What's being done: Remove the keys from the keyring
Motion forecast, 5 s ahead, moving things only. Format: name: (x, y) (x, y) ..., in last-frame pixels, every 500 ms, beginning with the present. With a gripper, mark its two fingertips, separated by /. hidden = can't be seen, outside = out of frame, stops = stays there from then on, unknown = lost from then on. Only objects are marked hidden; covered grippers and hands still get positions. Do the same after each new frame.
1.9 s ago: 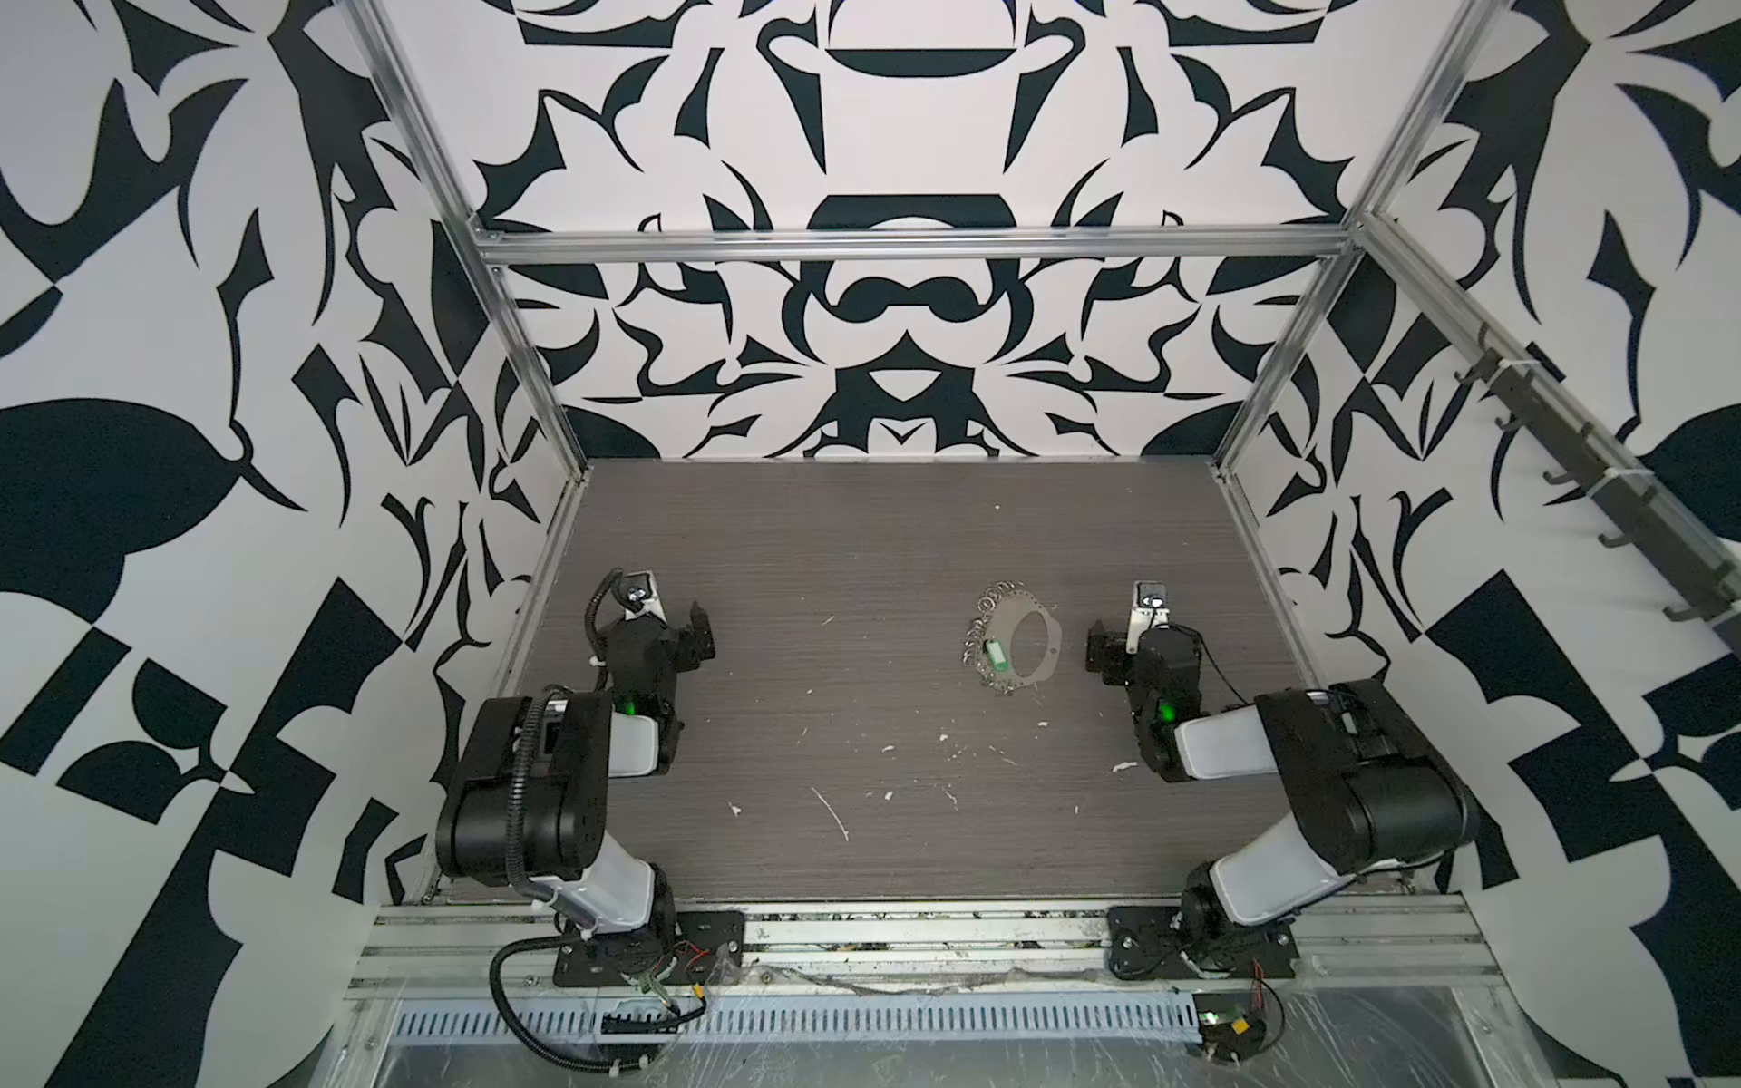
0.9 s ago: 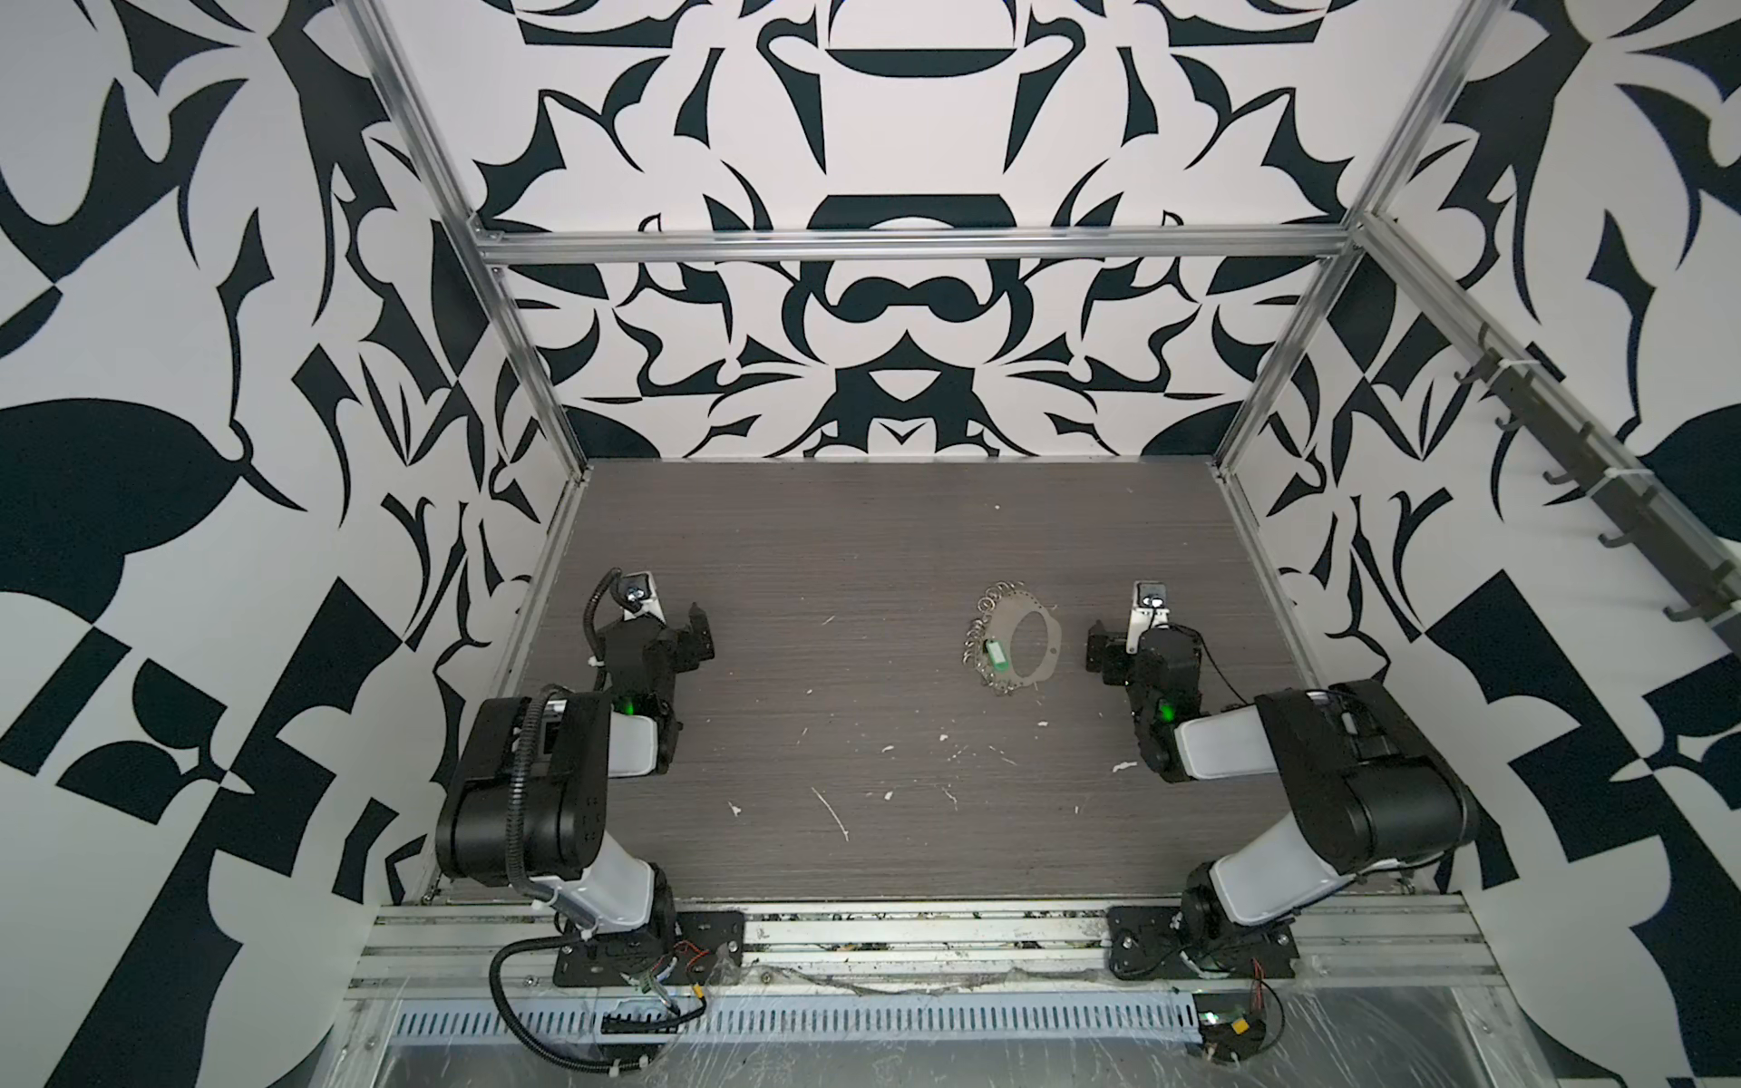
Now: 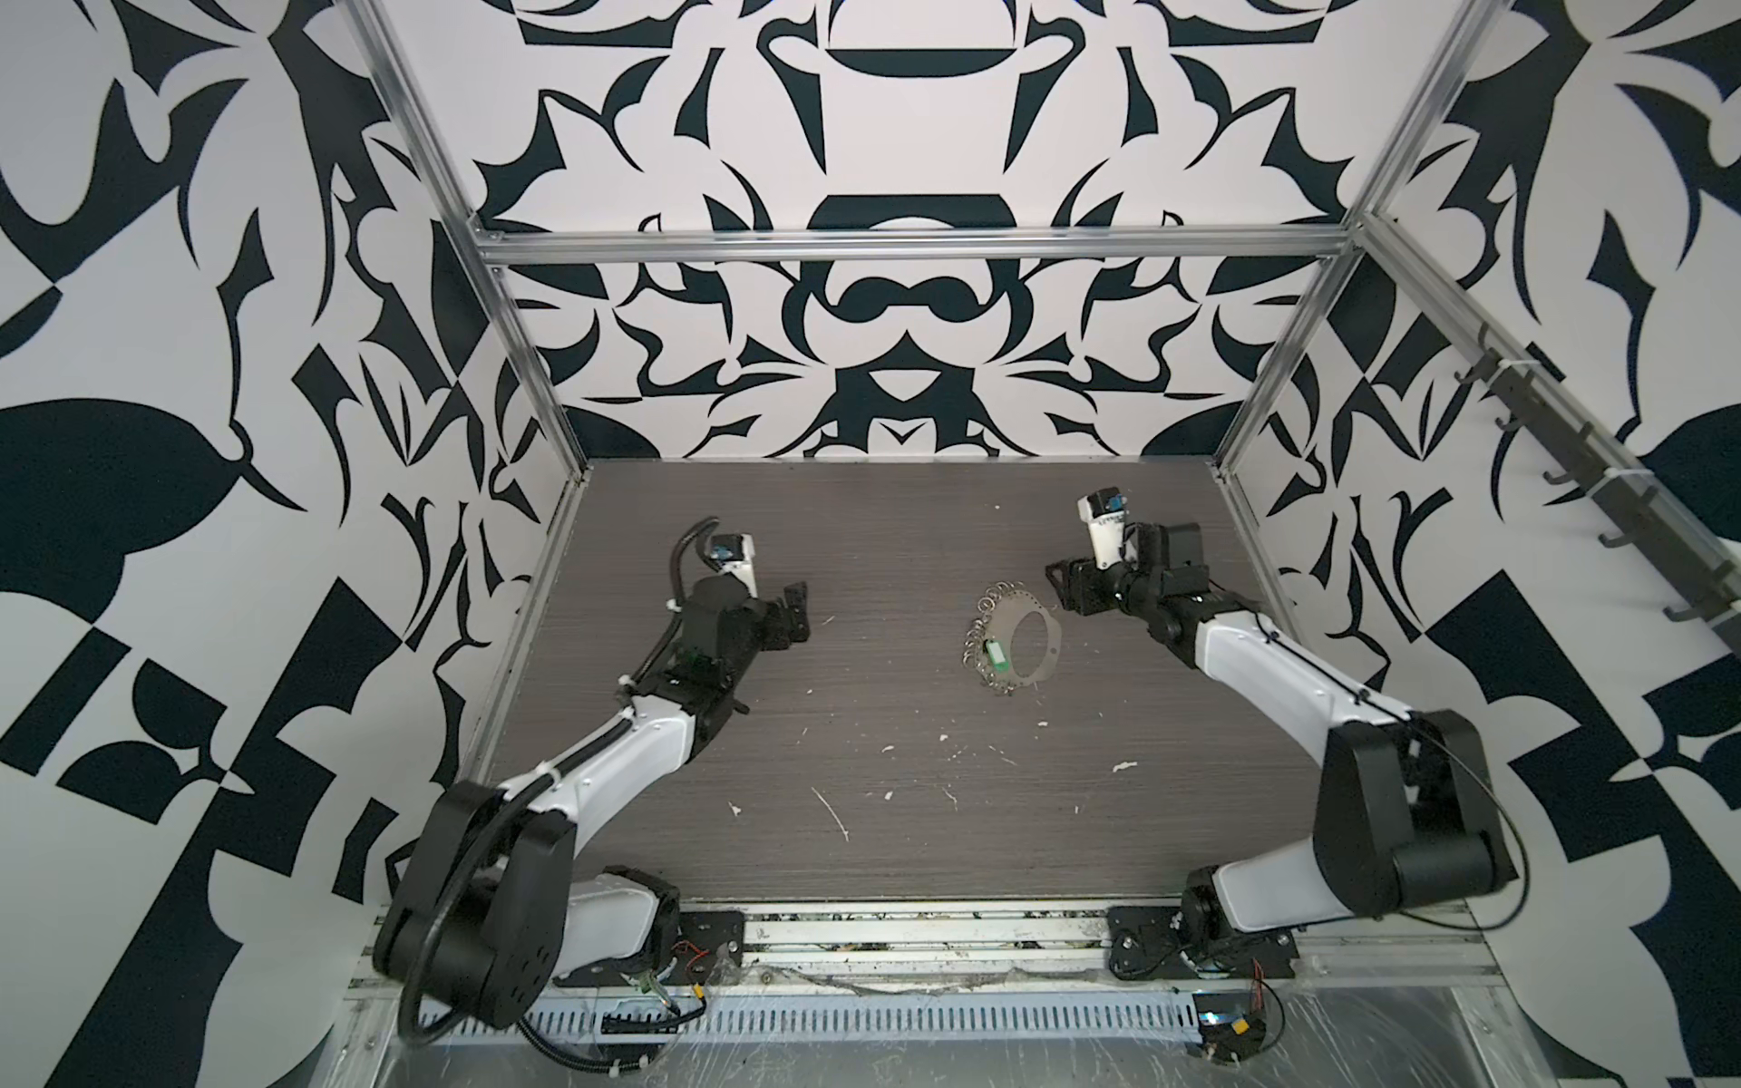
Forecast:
metal keyring plate with small rings: (1015, 636) (1015, 636) (1015, 636) (1015, 636) (1015, 636) (1015, 636) (1015, 639) (1019, 644) (996, 647) (962, 604) (981, 580)
key with green tag: (996, 653) (996, 653) (996, 653) (996, 653) (1000, 653) (1001, 653) (1001, 657) (999, 654) (981, 648) (970, 621) (969, 597)
left gripper: (805, 585)/(805, 615) (852, 607)/(852, 634) (859, 612)/(857, 639) (867, 614)/(864, 642) (868, 617)/(865, 644) (870, 617)/(867, 645) (870, 620)/(868, 647) (873, 622)/(870, 647) (882, 612)/(875, 636) (921, 605)/(915, 619) (961, 599)/(964, 615)
right gripper: (1045, 566)/(1055, 588) (987, 616)/(1001, 630) (985, 628)/(998, 641) (985, 631)/(996, 644) (981, 629)/(994, 643) (977, 628)/(989, 640) (979, 630)/(987, 641) (986, 633)/(992, 640) (972, 627)/(978, 635) (971, 597)/(974, 605) (975, 575)/(978, 583)

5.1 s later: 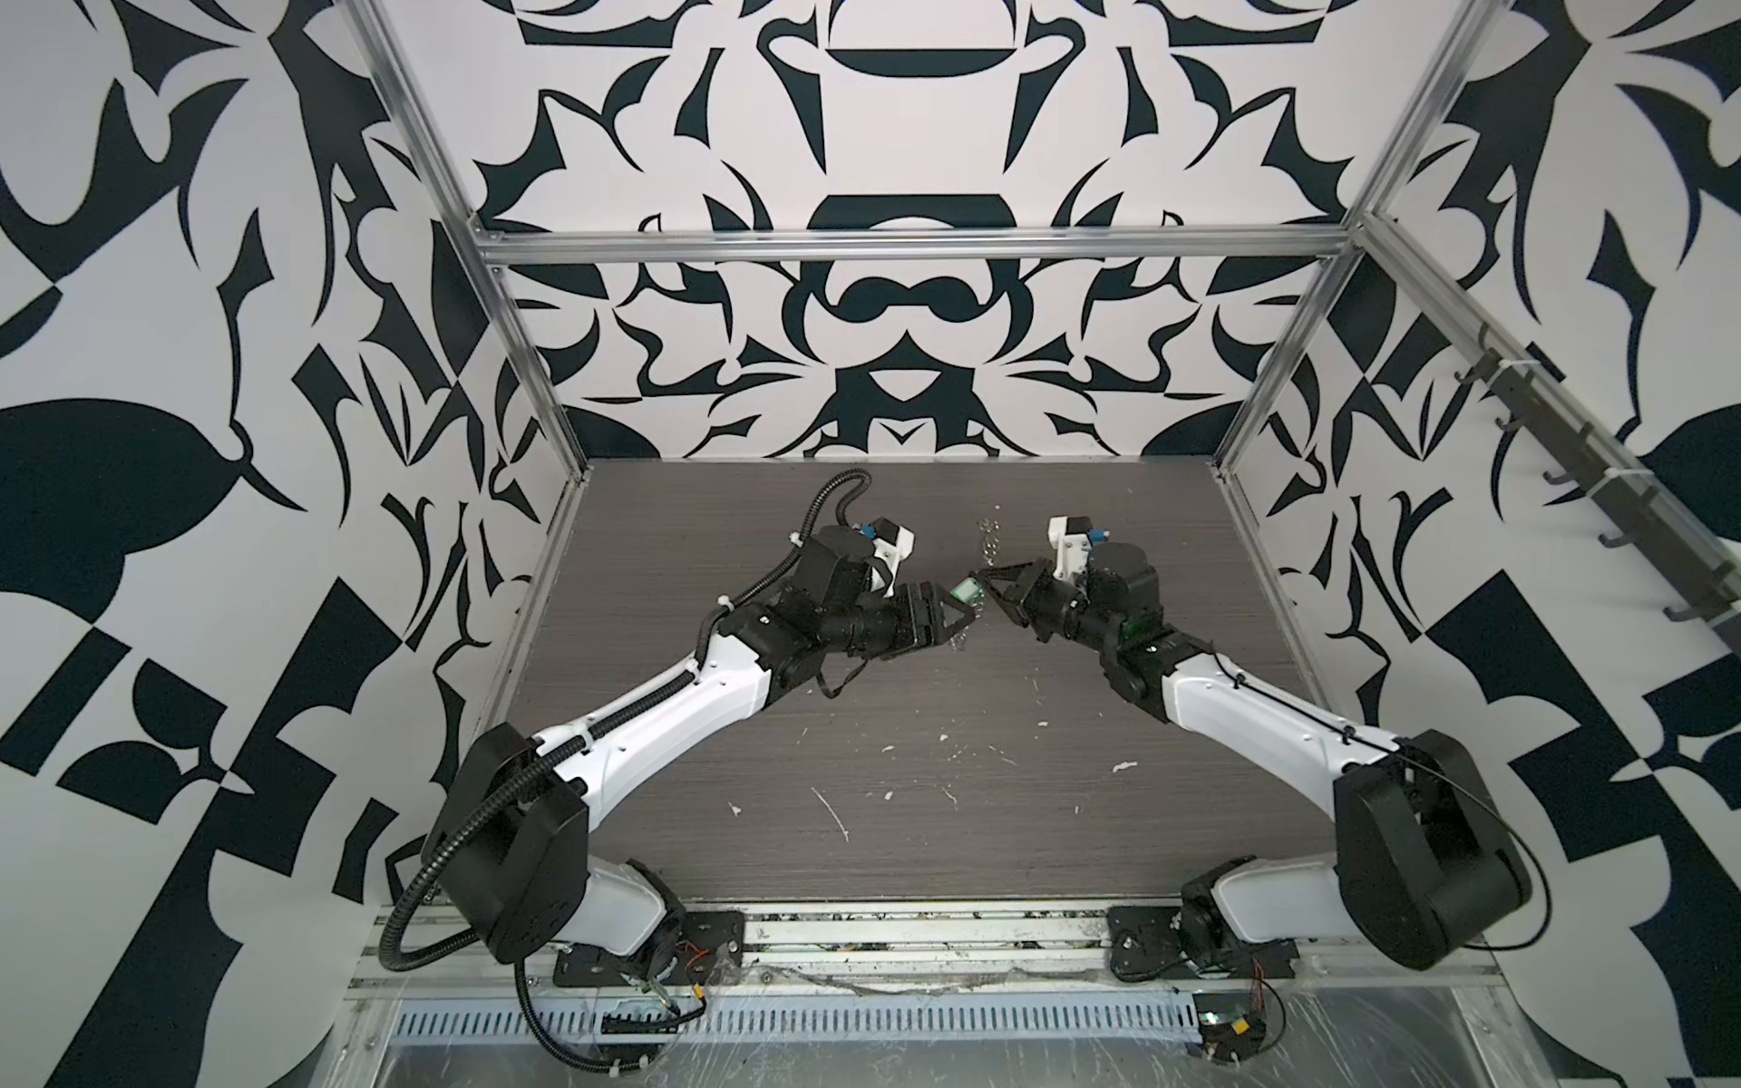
metal keyring plate with small rings: (987, 577) (977, 596) (975, 596) (971, 596) (963, 593) (958, 588) (951, 597) (945, 577) (917, 607) (901, 607) (892, 616)
key with green tag: (969, 593) (963, 590) (955, 586) (949, 588) (952, 590) (941, 582) (939, 575) (941, 550) (922, 552) (904, 566) (894, 570)
left gripper: (969, 598)/(974, 615) (971, 582)/(979, 596) (961, 584)/(968, 596) (955, 577)/(960, 590) (955, 566)/(960, 577) (952, 571)/(958, 582) (943, 576)/(948, 584) (941, 555)/(944, 565) (925, 555)/(925, 566) (907, 566)/(907, 575) (897, 571)/(897, 579)
right gripper: (977, 571)/(979, 579) (969, 568)/(971, 577) (967, 568)/(969, 577) (963, 566)/(966, 574) (963, 563)/(966, 571) (960, 558)/(963, 566) (956, 560)/(958, 570) (974, 565)/(975, 576) (1028, 560)/(1001, 601) (963, 567)/(951, 599) (925, 572)/(920, 599)

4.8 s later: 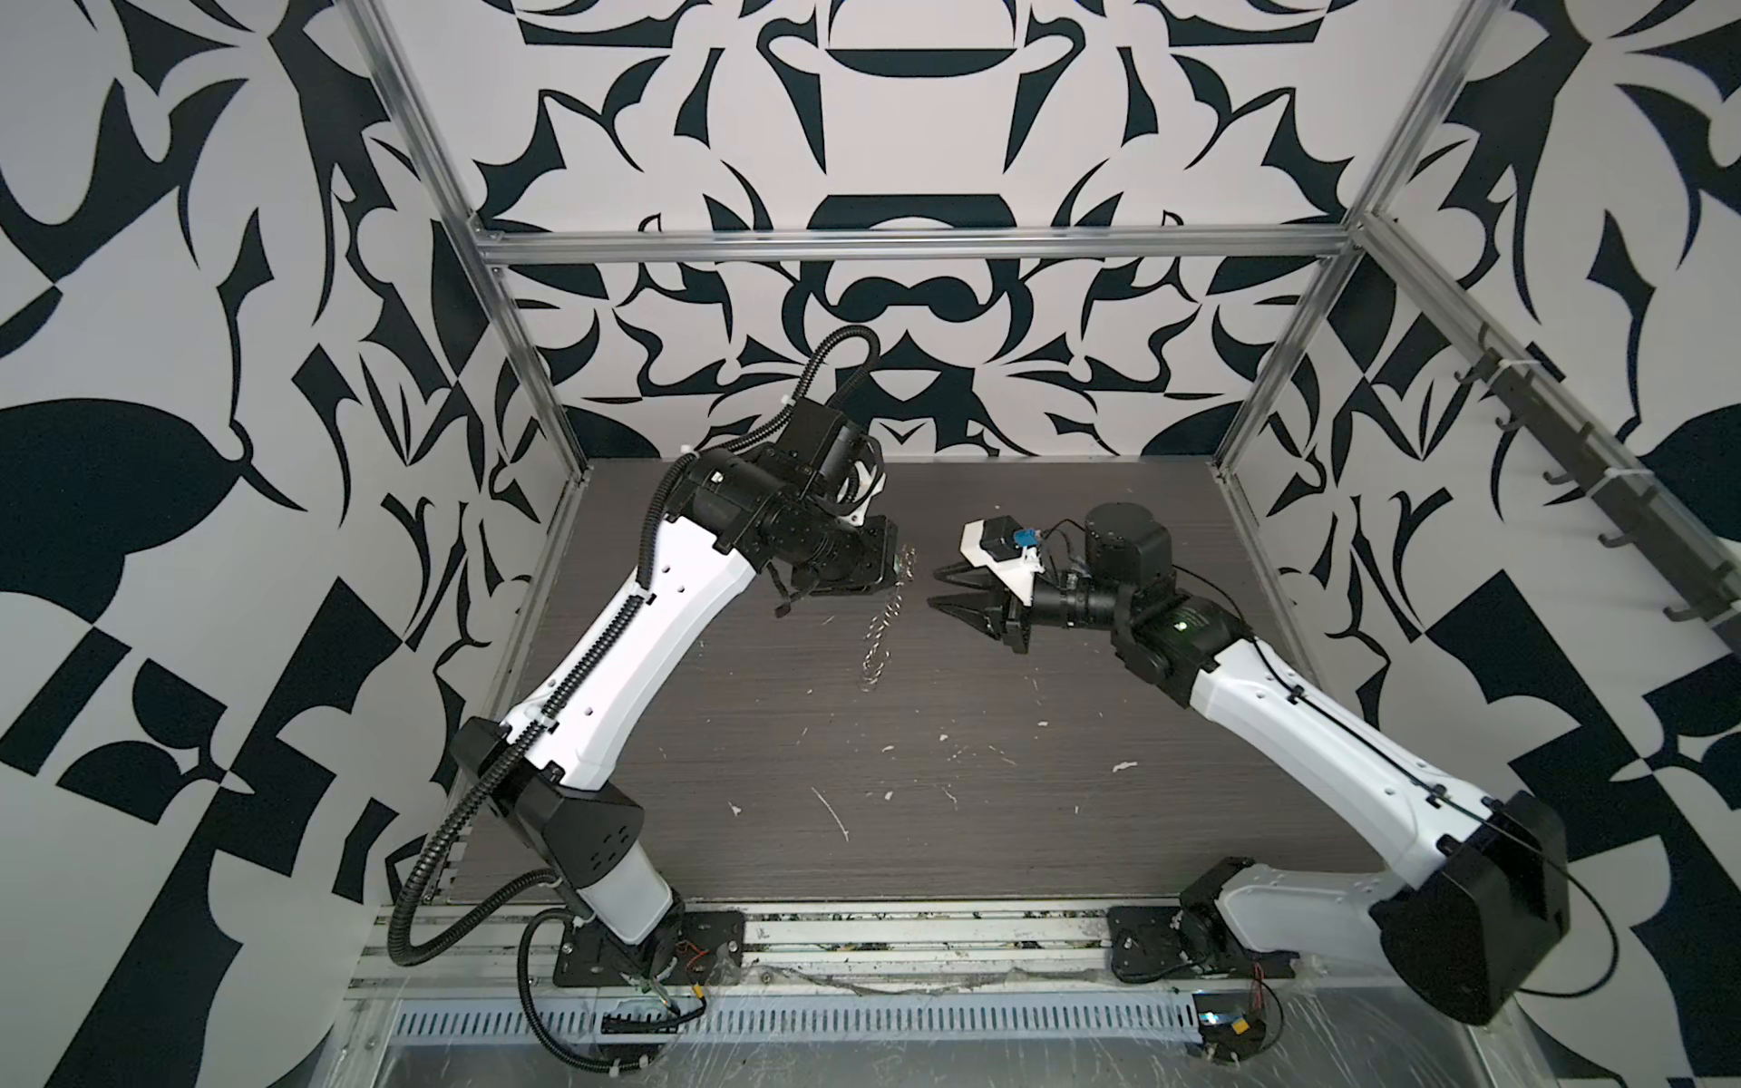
metal keyring plate with small rings: (887, 615) (900, 617) (896, 608) (908, 607) (909, 607) (896, 614) (880, 622) (873, 624) (866, 622) (854, 621) (846, 609)
left gripper: (898, 571)/(898, 579) (895, 571)/(895, 579) (893, 573)/(893, 582) (890, 576)/(890, 584) (889, 577)/(889, 585) (884, 580)/(884, 588) (880, 582)/(880, 590) (879, 580)/(879, 589) (886, 565)/(883, 578) (898, 542)/(890, 561) (872, 536)/(865, 552)
right gripper: (933, 574)/(928, 601) (914, 568)/(909, 596) (900, 573)/(897, 600) (893, 574)/(889, 599) (892, 578)/(887, 605) (887, 587)/(885, 610) (879, 592)/(881, 610) (874, 590)/(877, 601) (868, 588)/(871, 596) (860, 590)/(863, 598) (860, 574)/(861, 582)

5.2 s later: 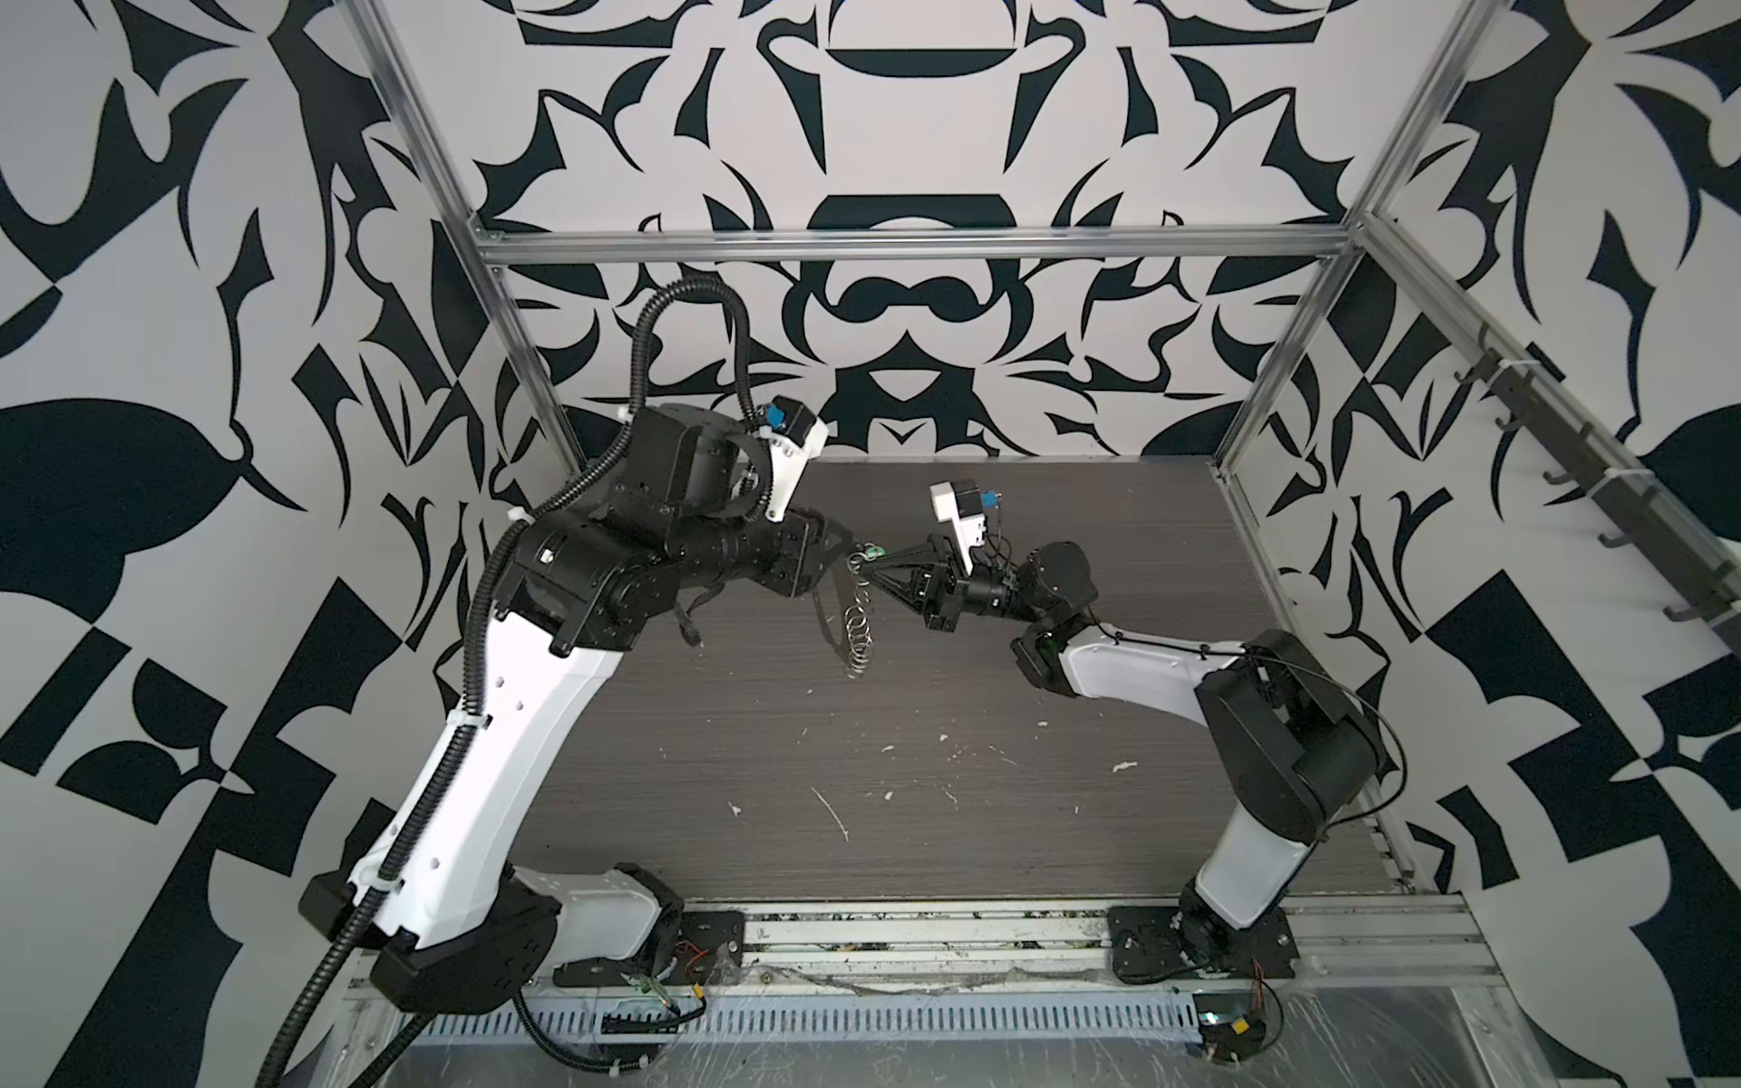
metal keyring plate with small rings: (843, 601) (846, 585) (849, 585) (849, 574) (854, 572) (854, 563) (860, 547) stops
key with green tag: (870, 555) (873, 544) (876, 544) (879, 544) (879, 537) (881, 530) (884, 511) (887, 503) (885, 508) stops
left gripper: (852, 539)/(846, 549) (835, 549)/(832, 560) (843, 552)/(841, 563) (868, 500)/(865, 511) (861, 525)/(858, 533) (868, 541)/(865, 549) (870, 530)/(868, 539) (868, 520)/(865, 528) (864, 516)/(861, 524) stops
right gripper: (862, 563)/(862, 571) (862, 552)/(862, 560) (868, 552)/(868, 560) (865, 552)/(865, 560) (867, 547)/(867, 556) (870, 541)/(873, 552) (873, 520)/(876, 530) (879, 511)/(879, 525) (878, 510)/(877, 529) stops

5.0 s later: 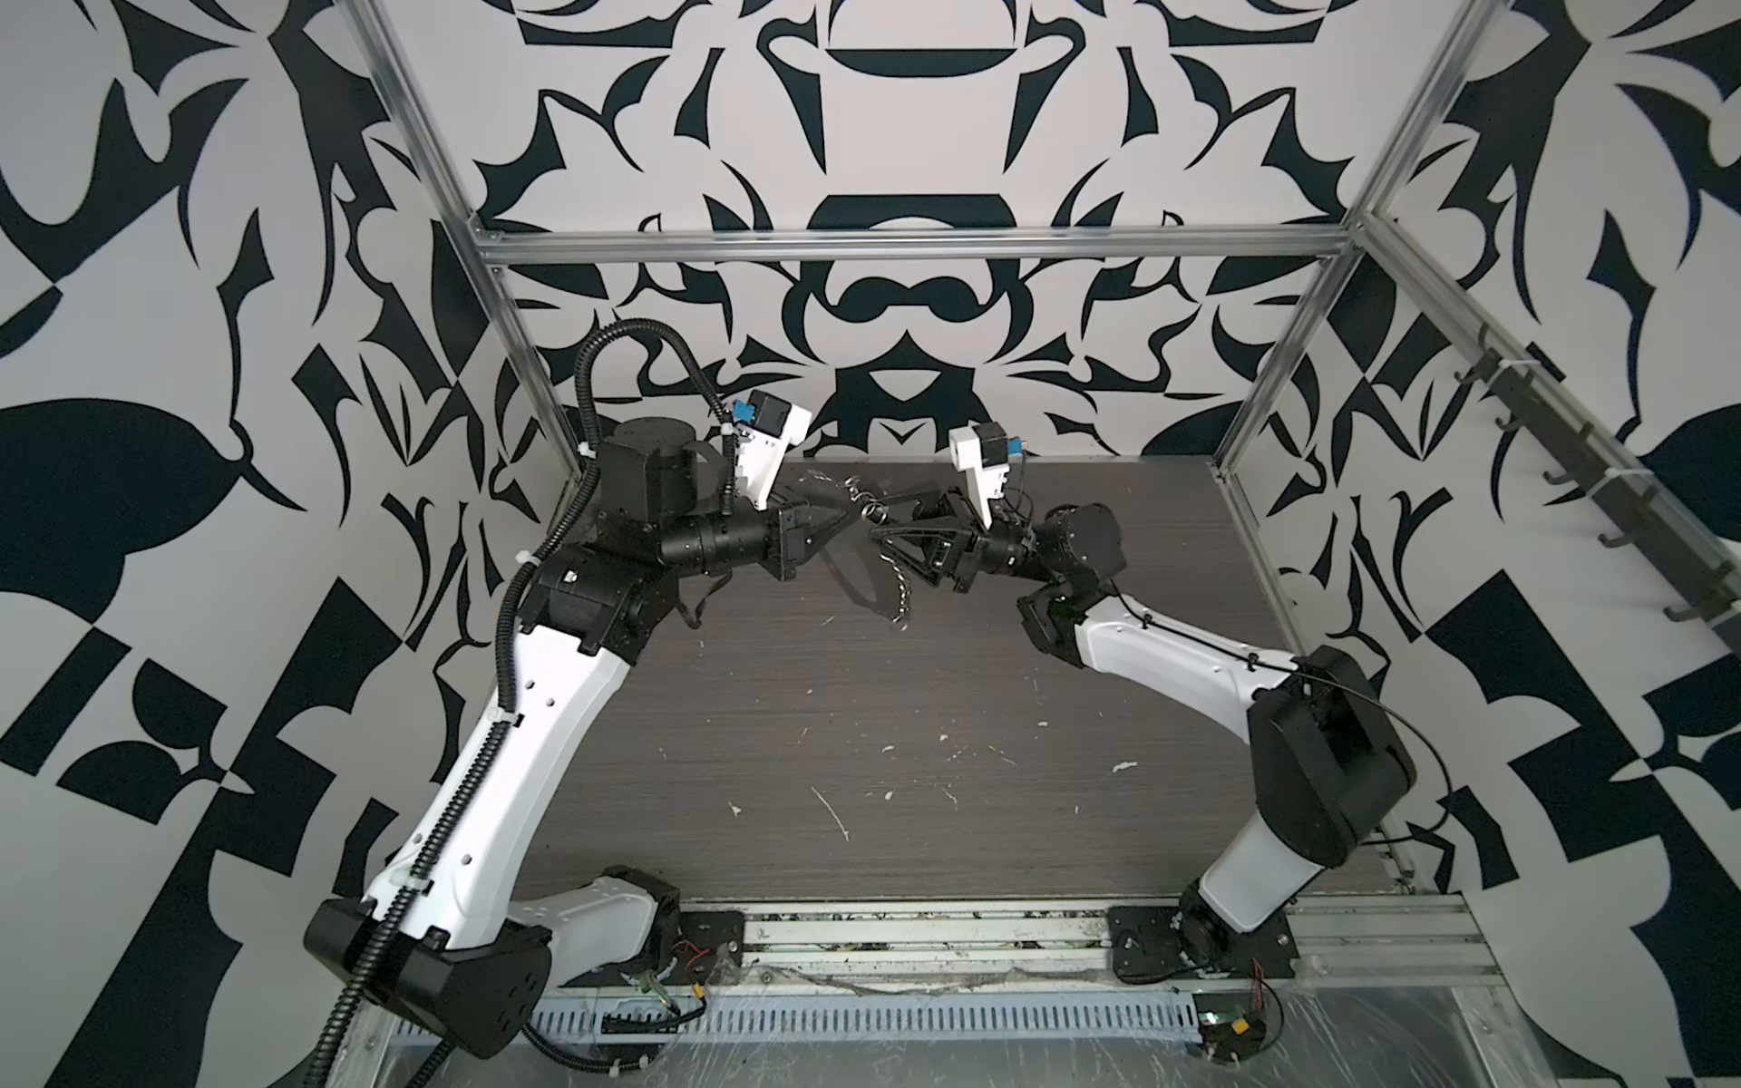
metal keyring plate with small rings: (857, 547) (874, 572) (866, 632) (860, 649) (860, 657) (855, 671) (843, 663) (843, 661) (849, 669) (857, 656) (879, 658)
key with green tag: (881, 517) (886, 569) (869, 628) (864, 642) (860, 658) (855, 667) (852, 656) (852, 658) (860, 661) (862, 645) (884, 656)
left gripper: (857, 509)/(854, 517) (857, 534)/(854, 542) (857, 595)/(854, 603) (856, 607)/(853, 615) (852, 620)/(850, 628) (847, 634)/(847, 640) (851, 634)/(851, 639) (849, 634)/(849, 639) (849, 634)/(849, 639) (832, 612)/(843, 642) (830, 615)/(841, 642)
right gripper: (876, 509)/(873, 539) (920, 522)/(920, 564) (928, 547)/(925, 589) (904, 576)/(904, 591) (897, 615)/(897, 624) (886, 634)/(886, 642) (871, 635)/(871, 646) (857, 627)/(859, 638) (846, 623)/(849, 634) (854, 617)/(857, 626) (879, 634)/(879, 642)

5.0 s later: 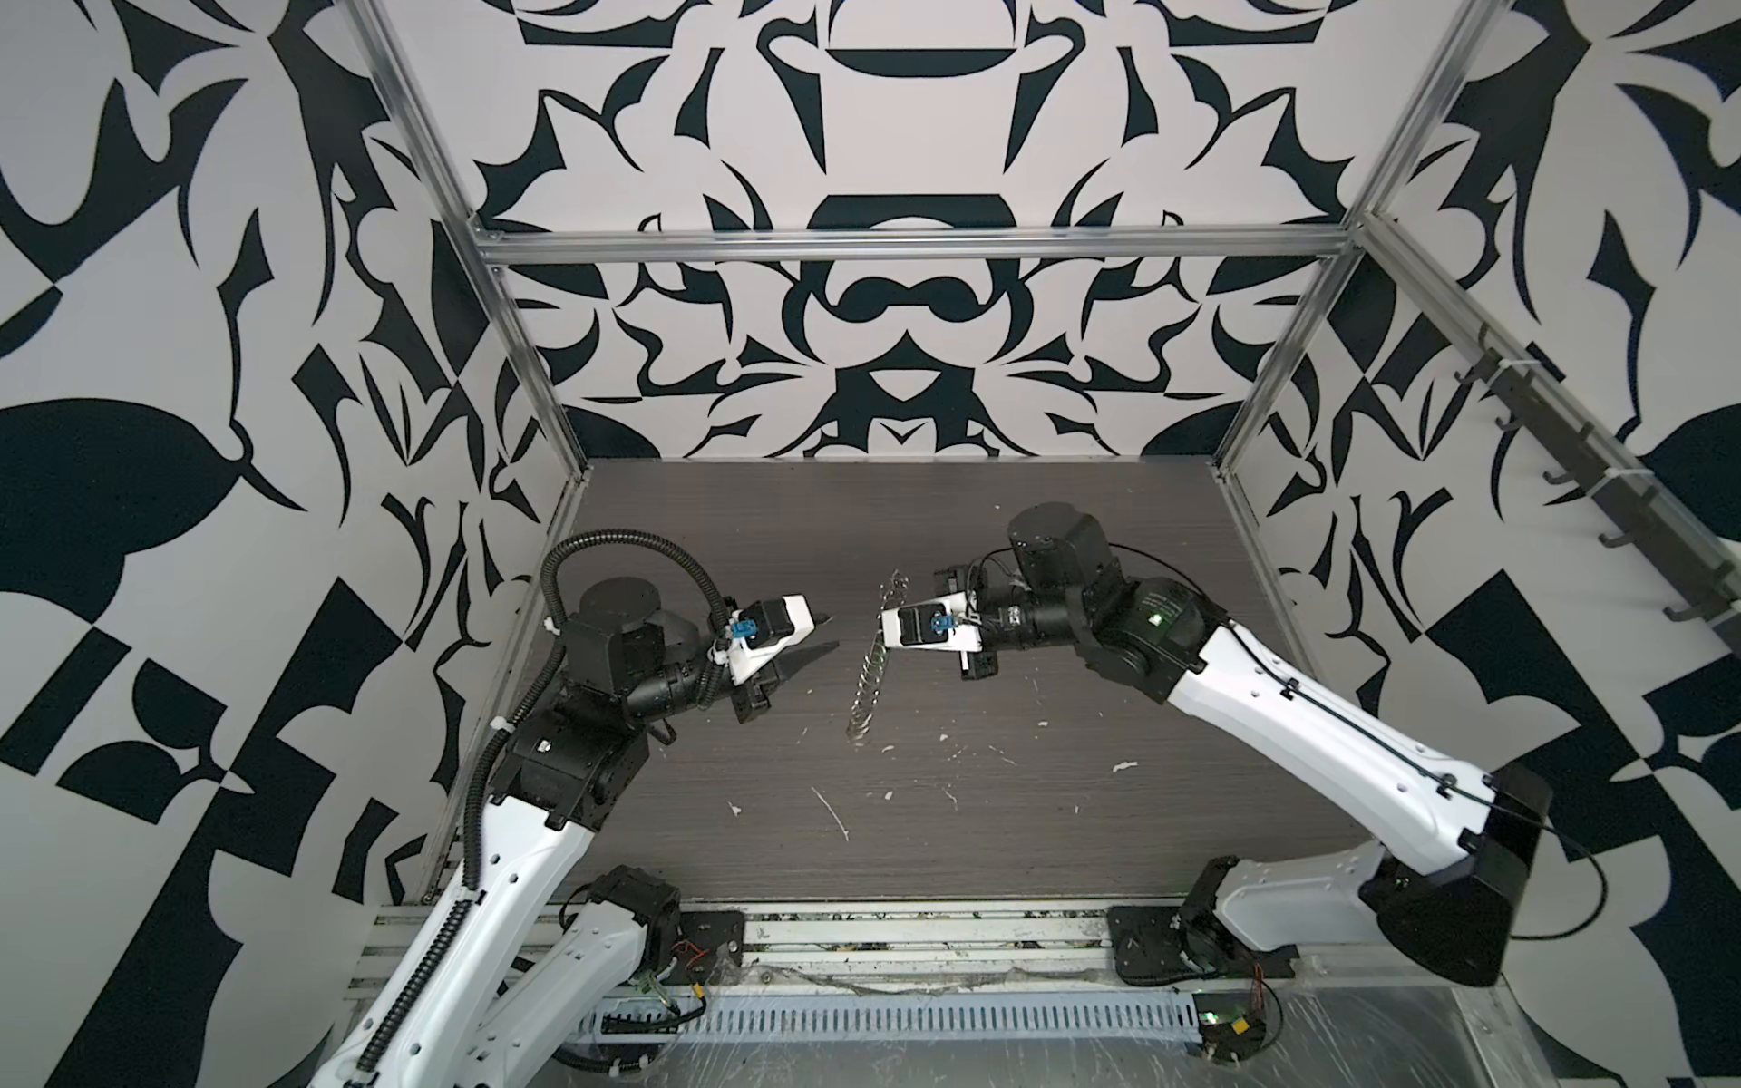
metal keyring plate with small rings: (879, 658) (862, 684) (847, 677) (845, 671) (852, 671) (852, 683) (848, 695) (832, 699) (843, 688) (843, 666) (843, 666)
key with green tag: (884, 656) (873, 687) (858, 668) (852, 658) (854, 645) hidden hidden hidden (852, 677) (846, 658) (849, 653)
left gripper: (830, 615)/(841, 642) (842, 627)/(849, 650) (847, 636)/(849, 648) (853, 632)/(853, 640) (862, 624)/(862, 632) (870, 631)/(870, 639) (869, 643)/(869, 651) (860, 647)/(860, 656) (824, 628)/(827, 647) (843, 631)/(843, 639) (846, 626)/(846, 634)
right gripper: (879, 634)/(879, 642) (874, 646)/(874, 654) (862, 639)/(862, 647) (855, 630)/(856, 642) (861, 616)/(866, 645) (864, 628)/(867, 648) (850, 651)/(850, 661) (841, 656)/(841, 664) (852, 653)/(852, 661) (849, 634)/(849, 642) (854, 628)/(854, 636)

